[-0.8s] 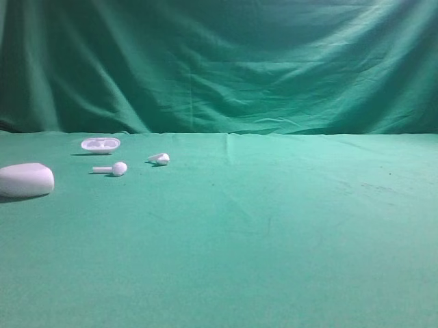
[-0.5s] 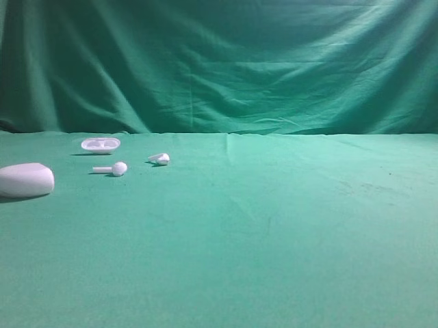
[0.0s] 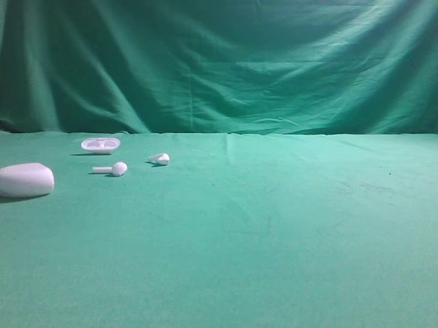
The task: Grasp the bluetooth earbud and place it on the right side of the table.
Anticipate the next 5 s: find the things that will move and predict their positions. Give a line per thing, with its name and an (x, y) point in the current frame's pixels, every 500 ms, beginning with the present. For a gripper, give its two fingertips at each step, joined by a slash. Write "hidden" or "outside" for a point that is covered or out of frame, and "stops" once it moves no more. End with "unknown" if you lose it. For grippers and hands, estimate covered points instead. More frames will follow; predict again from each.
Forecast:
white bluetooth earbud: (159, 159) (159, 159) (159, 159) (159, 159) (159, 159) (159, 159) (159, 159) (159, 159) (177, 126) (208, 68) hidden
black robot gripper: outside outside outside outside outside (174, 97)/(201, 99) (162, 125)/(194, 124) (150, 154)/(187, 149) (164, 132)/(197, 127) (199, 71)/(220, 68) outside

